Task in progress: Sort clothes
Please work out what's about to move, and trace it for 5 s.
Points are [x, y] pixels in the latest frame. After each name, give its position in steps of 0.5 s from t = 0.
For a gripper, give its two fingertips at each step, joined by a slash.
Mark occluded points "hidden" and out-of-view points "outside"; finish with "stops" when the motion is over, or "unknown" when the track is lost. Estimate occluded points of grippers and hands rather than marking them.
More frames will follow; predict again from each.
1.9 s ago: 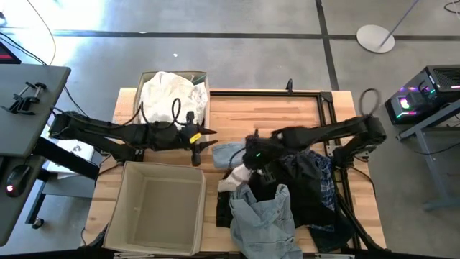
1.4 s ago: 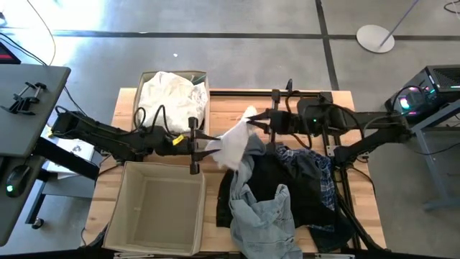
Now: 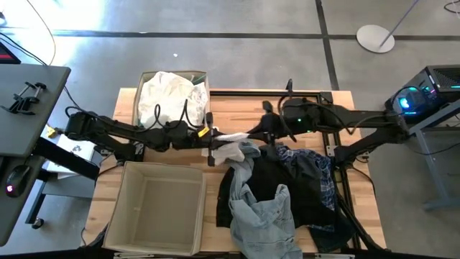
small white cloth: [227, 147] [206, 120] [187, 97] [183, 98] [178, 99] [177, 99] [177, 101] [176, 99] stops
light blue jeans: [259, 207] [258, 206] [257, 204] [257, 204] [257, 204] [257, 204] [257, 204] [257, 204] [257, 204] [257, 205] [255, 198]
robot's left gripper: [235, 138]/[235, 138] [225, 100]/[225, 100] [183, 88]/[183, 88] [177, 109]/[177, 109] [174, 102]/[178, 107] [165, 98]/[170, 104] [174, 116]/[174, 117] [178, 93]/[179, 96] [185, 105]/[185, 109] [208, 131]/[207, 135] [215, 140]/[214, 144]
robot's right gripper: [246, 137]/[246, 136] [262, 140]/[263, 132] [269, 140]/[271, 132] [261, 150]/[263, 143] [260, 151]/[262, 143] [260, 151]/[262, 143] [258, 151]/[260, 143] [259, 167]/[258, 156] [276, 210]/[269, 199] [270, 220]/[265, 212] [262, 183]/[262, 182]

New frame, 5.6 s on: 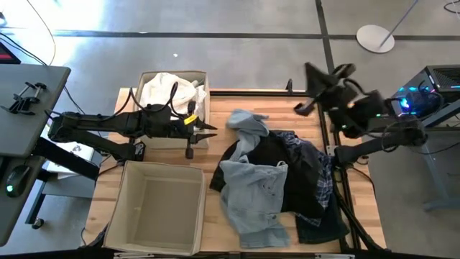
light blue jeans: [252, 186] [252, 184] [251, 169] [249, 154] [264, 128] [295, 96] [294, 94] [293, 98] [287, 112] [273, 123] [266, 139]
robot's left gripper: [217, 130]/[217, 134] [217, 134]/[217, 138] [219, 137]/[219, 140] [221, 131]/[221, 135] [213, 122]/[213, 126] [208, 104]/[209, 108] [206, 152]/[205, 156] [239, 132]/[240, 134] [250, 81]/[250, 81] [234, 115]/[234, 115] [219, 132]/[219, 132]
robot's right gripper: [304, 63]/[304, 63] [261, 143]/[261, 140] [270, 184]/[266, 170] [248, 163]/[248, 161] [314, 52]/[314, 51] [381, 7]/[381, 6] outside [368, 6]/[368, 5] [332, 71]/[332, 69] [304, 78]/[304, 78] [297, 131]/[296, 130]

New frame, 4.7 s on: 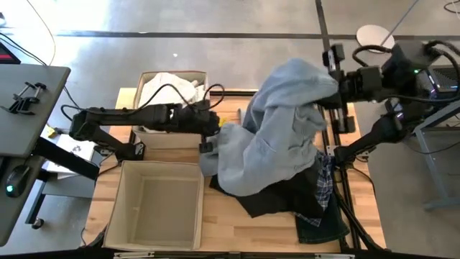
light blue jeans: [270, 132] [263, 145] [256, 157] [253, 158] [253, 156] [253, 156] [253, 156] [251, 149] [248, 141] [246, 134] [249, 127]
robot's left gripper: [222, 127]/[222, 127] [217, 126]/[218, 127] [214, 134]/[215, 136] [213, 137]/[213, 139] [215, 136]/[215, 138] [215, 140]/[215, 142] [218, 136]/[218, 138] [218, 136]/[218, 138] [218, 136]/[219, 138] [211, 126]/[211, 129] [211, 131]/[211, 135]
robot's right gripper: [299, 94]/[299, 93] [290, 150]/[289, 149] [254, 149]/[253, 148] [270, 126]/[271, 121] [270, 103]/[272, 95] [262, 185]/[258, 174] [261, 182]/[258, 163] [243, 148]/[241, 133] [235, 144]/[236, 140] [243, 112]/[244, 111] [265, 81]/[266, 80]

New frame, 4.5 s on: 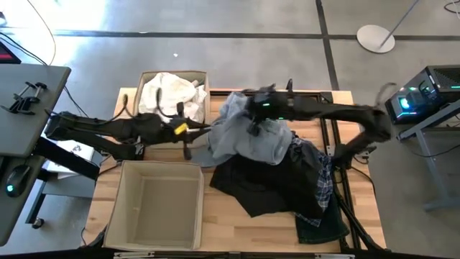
light blue jeans: [246, 134] [249, 127] [251, 119] [256, 115] [263, 113] [261, 120] [260, 126] [262, 129] [262, 132] [263, 127] [228, 99]
robot's left gripper: [211, 126]/[211, 129] [211, 131]/[211, 135] [226, 97]/[230, 114] [259, 114]/[253, 131] [255, 128]/[253, 131] [258, 107]/[258, 118] [256, 89]/[260, 106] [256, 87]/[260, 105] [270, 103]/[268, 121] [270, 110]/[270, 112] [237, 82]/[237, 82]
robot's right gripper: [243, 112]/[244, 111] [265, 81]/[266, 80] [271, 87]/[272, 85] [273, 93]/[273, 91] [290, 75]/[290, 73] [283, 111]/[283, 110] [279, 125]/[278, 124] [281, 126]/[281, 125] [276, 116]/[275, 115] [270, 103]/[270, 98] [275, 114]/[278, 104]

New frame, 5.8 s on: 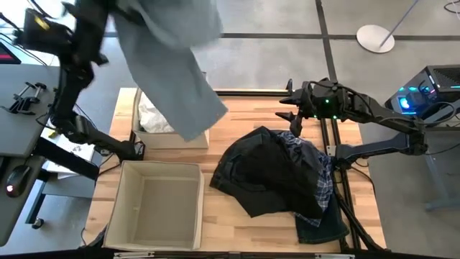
light blue jeans: [172, 54] [172, 69] [171, 84] [172, 93] [174, 97] [174, 100] [173, 100] [169, 98] stops
robot's left gripper: outside outside [158, 50]/[158, 51] [174, 86]/[175, 87] [186, 105]/[187, 107] [172, 84]/[178, 91] [219, 87]/[221, 92] [184, 94]/[184, 94] [187, 98]/[187, 98] [165, 94]/[165, 94] [164, 125]/[164, 125]

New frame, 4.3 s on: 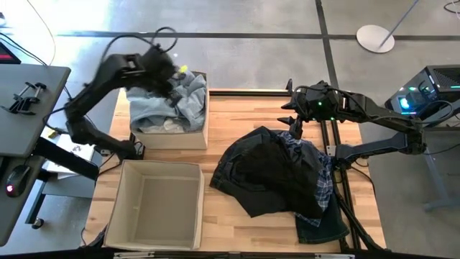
black garment: [279, 173] [279, 173] [279, 173] [279, 173] [275, 172] [239, 145] [240, 146] [237, 157] [238, 162] [214, 173] [187, 184]
robot's left gripper: [174, 88]/[174, 89] [160, 114]/[160, 114] [163, 112]/[163, 112] [170, 100]/[170, 100] [202, 134]/[202, 134] [216, 150]/[216, 150] [226, 138]/[227, 149] [237, 143]/[237, 157] [239, 156]/[238, 158] [226, 143]/[226, 145] [185, 162]/[185, 164]
robot's right gripper: [278, 119]/[281, 109] [278, 119]/[281, 109] [276, 121]/[279, 110] [271, 168]/[271, 157] [266, 172]/[266, 168] [248, 134]/[248, 133] [240, 138]/[240, 137] [233, 153]/[233, 153] [234, 155]/[234, 149] [261, 140]/[263, 130] [256, 157]/[258, 147]

